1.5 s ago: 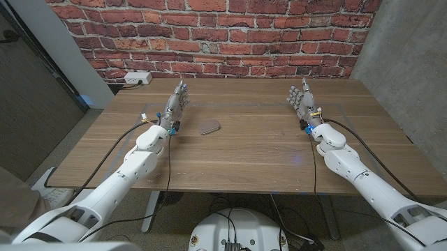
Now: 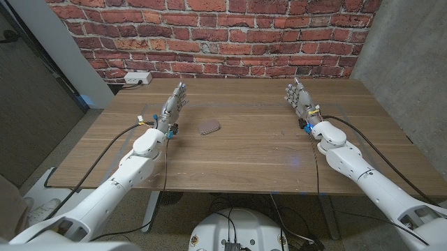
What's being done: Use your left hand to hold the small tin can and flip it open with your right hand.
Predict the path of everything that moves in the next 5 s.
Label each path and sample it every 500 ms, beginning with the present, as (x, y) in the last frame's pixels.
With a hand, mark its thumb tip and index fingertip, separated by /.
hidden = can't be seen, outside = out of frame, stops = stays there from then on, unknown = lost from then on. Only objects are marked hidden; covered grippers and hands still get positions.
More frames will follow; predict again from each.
left robot hand: (181, 82)/(184, 84) (188, 82)/(189, 81) (195, 82)/(194, 78) (201, 84)/(195, 76) (205, 86)/(195, 75) (208, 90)/(196, 75) (210, 93)/(198, 74) (212, 95)/(199, 72) (214, 98)/(200, 70) (214, 102)/(199, 73) (212, 106)/(201, 76)

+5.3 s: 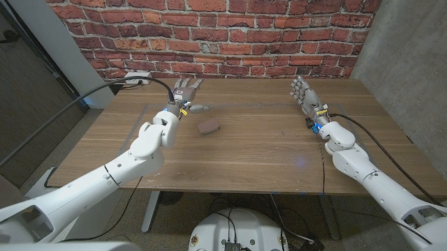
left robot hand: (211, 108)/(203, 79) (208, 112)/(201, 84) (205, 116)/(199, 89) (206, 120)/(200, 93) (207, 124)/(202, 96) (209, 129)/(205, 99) (210, 132)/(207, 102) (210, 133)/(207, 104) (210, 134)/(208, 106) stops

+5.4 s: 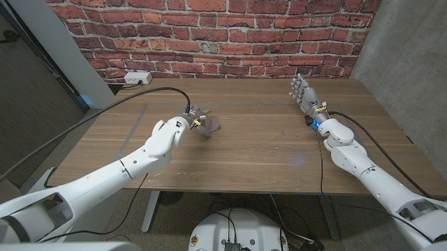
small flat tin can: (209, 127) (210, 127) (211, 127) (213, 126) (213, 123) (215, 117) (217, 111) (221, 104) (227, 97) (233, 92) (236, 89)
left robot hand: (210, 136)/(210, 110) (211, 136)/(211, 112) (211, 135)/(212, 114) (213, 134)/(214, 112) (213, 131)/(213, 108) (215, 125)/(212, 103) (217, 118)/(213, 97) (220, 110)/(217, 90) (225, 103)/(222, 83) (230, 97)/(227, 78) (233, 93)/(230, 76)
right robot hand: (299, 74)/(293, 79) (300, 74)/(294, 79) (301, 75)/(295, 80) (303, 76)/(297, 81) (305, 76)/(299, 80) (307, 75)/(301, 79) (308, 74)/(302, 79) (307, 74)/(302, 78) (304, 76)/(301, 79) (298, 77)/(298, 80) (296, 77)/(297, 79)

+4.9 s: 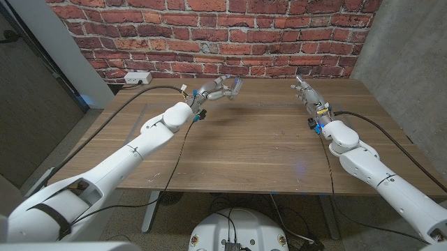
left robot hand: (233, 93)/(230, 76) (235, 92)/(232, 76) (237, 91)/(234, 76) (237, 90)/(234, 76) (237, 90)/(235, 76) (237, 91)/(235, 76) (238, 92)/(236, 77) (240, 92)/(238, 76) (241, 92)/(239, 76) stops
right robot hand: (297, 77)/(298, 79) (292, 77)/(294, 80) (287, 77)/(291, 80) (283, 78)/(288, 78) (278, 78)/(285, 76) (273, 80)/(282, 76) (267, 84)/(279, 77) (265, 83)/(276, 76) (262, 83)/(273, 76) (259, 83)/(270, 75) (256, 84)/(266, 76)

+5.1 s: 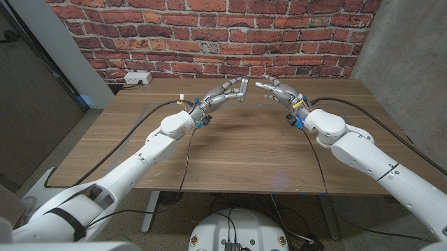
small flat tin can: (243, 90) (244, 91) (246, 91) (247, 92) (248, 93) (250, 93) stops
left robot hand: (242, 95)/(241, 78) (244, 95)/(242, 79) (245, 95)/(244, 79) (247, 96)/(245, 79) (248, 96)/(246, 79) (249, 96)/(248, 79) stops

